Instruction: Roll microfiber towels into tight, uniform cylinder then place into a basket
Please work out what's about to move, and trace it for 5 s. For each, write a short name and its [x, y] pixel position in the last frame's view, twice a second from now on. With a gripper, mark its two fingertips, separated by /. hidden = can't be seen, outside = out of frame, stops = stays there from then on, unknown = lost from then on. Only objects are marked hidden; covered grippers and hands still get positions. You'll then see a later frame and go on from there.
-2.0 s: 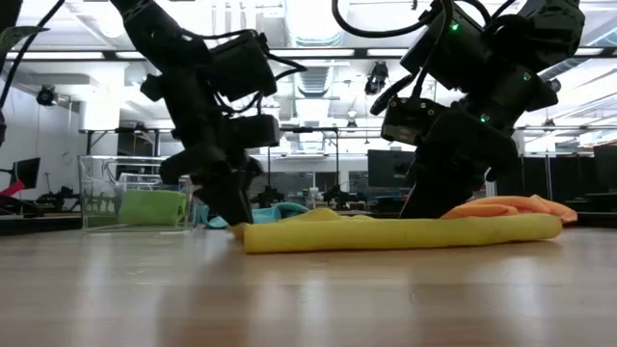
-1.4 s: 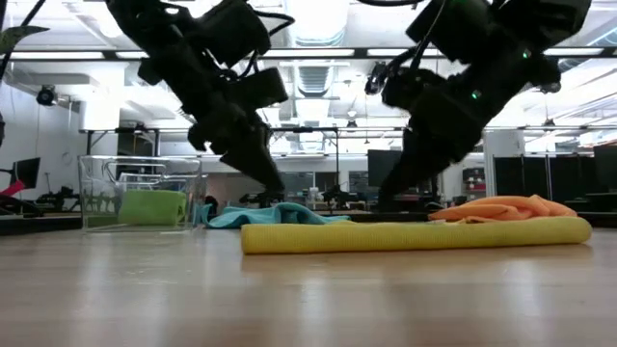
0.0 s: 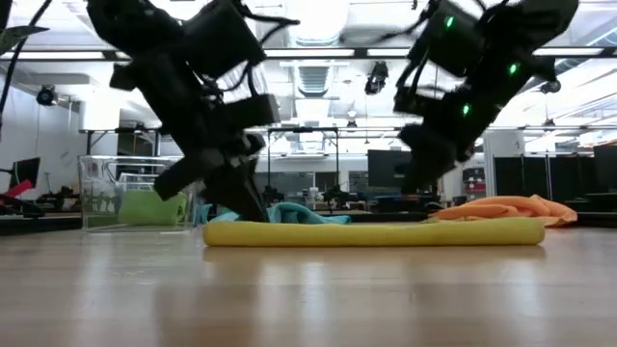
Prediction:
yellow microfiber towel: [376, 232] [376, 232] [376, 232] [376, 232] [377, 233] [377, 234] [377, 234] [386, 225] [382, 201] [382, 213] [381, 221]
robot's left gripper: [263, 223]/[263, 223] [231, 182]/[231, 182] [230, 214]/[213, 217] [220, 230]/[196, 235] [215, 253]/[197, 260] [209, 250]/[209, 250] [207, 251]/[207, 251] [169, 236]/[169, 236] [225, 173]/[225, 173] [238, 206]/[238, 206] [244, 212]/[244, 212]
robot's right gripper: [402, 191]/[402, 191] [426, 153]/[426, 153] [438, 157]/[436, 159] [438, 163]/[437, 164] [458, 169]/[450, 173] [527, 217]/[503, 215] [527, 253]/[513, 248] [560, 216]/[560, 216] [519, 185]/[519, 185] [496, 202]/[496, 202] [491, 205]/[490, 204]

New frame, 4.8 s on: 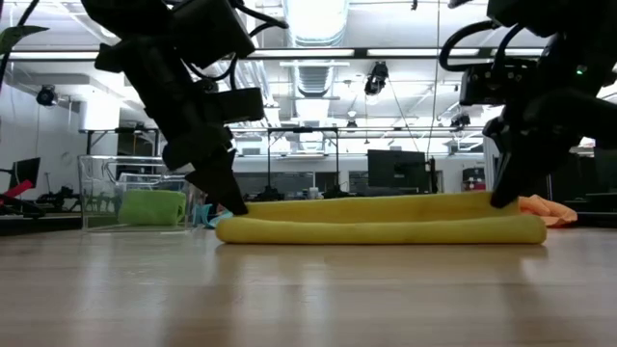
robot's left gripper: [242, 214]/[242, 214] [245, 207]/[246, 212] [259, 165]/[256, 167] [253, 210]/[243, 214] [239, 242]/[225, 250] [232, 247]/[217, 253] [231, 247]/[217, 254] [228, 248]/[213, 256] [206, 256]/[205, 256] [196, 222]/[196, 222] [214, 220]/[214, 220]
robot's right gripper: [494, 206]/[494, 206] [481, 199]/[479, 195] [482, 191]/[479, 182] [495, 193]/[481, 188] [497, 196]/[483, 191] [526, 210]/[503, 206] [528, 227]/[503, 221] [535, 243]/[520, 238] [535, 241]/[535, 241] [543, 211]/[543, 211] [538, 190]/[538, 190]

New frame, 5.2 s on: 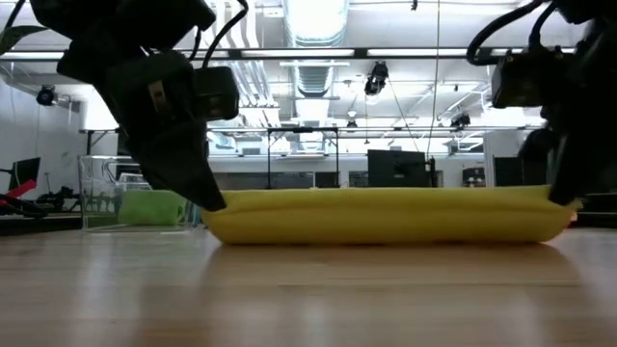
yellow microfiber towel: [388, 215] [388, 219] [388, 224] [389, 227] [391, 228] [389, 228] [380, 229] [393, 229] stops
robot's left gripper: [212, 214]/[212, 214] [240, 214]/[240, 214] [227, 224]/[227, 224] [217, 232]/[216, 231] [261, 166]/[258, 162] [308, 227]/[307, 227] [287, 249]/[287, 249] [314, 239]/[314, 239] stops
robot's right gripper: [564, 208]/[564, 208] [527, 209]/[527, 209] [525, 209]/[525, 209] [530, 234]/[526, 234] [513, 188]/[503, 190] [480, 174]/[477, 174] [481, 184]/[486, 184] [506, 208]/[526, 211] [499, 216]/[525, 225] [492, 222]/[519, 235] [506, 233]/[516, 237]

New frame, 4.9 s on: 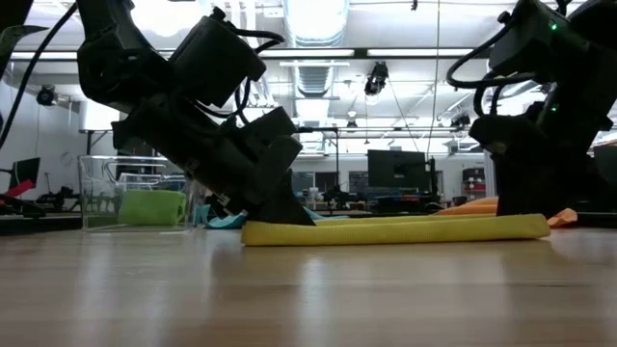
yellow microfiber towel: [394, 229] [394, 229] [380, 227] [376, 227] [365, 226] [355, 226] [349, 226] [347, 226] [345, 226] stops
robot's left gripper: [312, 238]/[312, 238] [344, 131]/[344, 131] [431, 188]/[431, 188] [447, 233]/[447, 233] [445, 235]/[445, 235] [444, 235]/[444, 235] [439, 219]/[439, 219] [410, 218]/[410, 218] [394, 235]/[394, 235] [393, 235]/[393, 235] [378, 207]/[378, 207]
robot's right gripper: [504, 232]/[517, 238] [507, 233]/[507, 233] [489, 220]/[489, 220] [478, 209]/[478, 209] [450, 185]/[450, 185] [414, 200]/[414, 200] [412, 196]/[412, 196] [414, 197]/[414, 197] [407, 204]/[407, 204] [395, 221]/[395, 221] [401, 227]/[401, 227]

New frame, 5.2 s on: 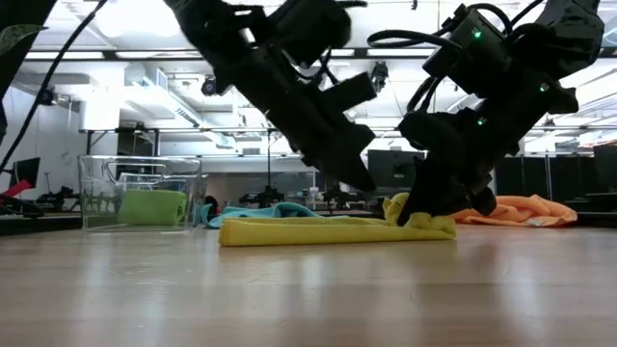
robot's left gripper: [371, 189]/[371, 189] [396, 170]/[396, 170] [419, 195]/[419, 195] [416, 209]/[416, 209] [397, 198]/[397, 198] [369, 208]/[369, 208] [398, 159]/[398, 159] [406, 191]/[406, 191] [407, 203]/[407, 203] [384, 220]/[384, 220] [379, 235]/[379, 235]
robot's right gripper: [401, 227]/[404, 229] [397, 225]/[405, 230] [397, 225]/[406, 230] [397, 225]/[406, 230] [398, 225]/[406, 230] [398, 225]/[406, 230] [398, 225]/[406, 230] [397, 225]/[406, 229] [397, 224]/[405, 229] [397, 224]/[405, 229] [405, 202]/[412, 207]

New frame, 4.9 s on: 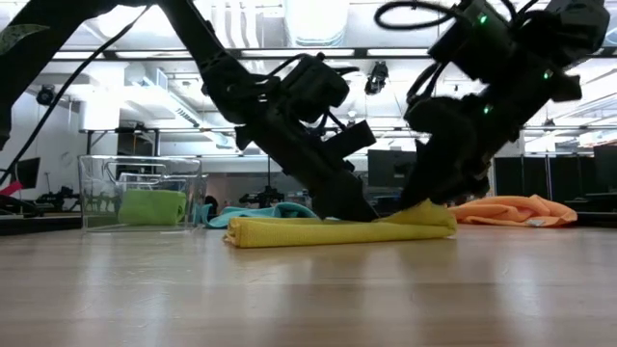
robot's left gripper: [379, 235]/[379, 235] [377, 233]/[377, 233] [379, 230]/[379, 230] [379, 229]/[379, 229] [381, 226]/[381, 226] [396, 194]/[396, 194] [391, 219]/[391, 219] [388, 237]/[388, 237] stops
robot's right gripper: [400, 207]/[407, 212] [425, 186]/[434, 188] [409, 209]/[409, 209] [402, 208]/[402, 208] [409, 232]/[409, 232] [410, 235]/[410, 235] [410, 236]/[410, 236] [409, 195]/[409, 195] [449, 204]/[466, 217] [423, 214]/[451, 238] [419, 214]/[439, 233]

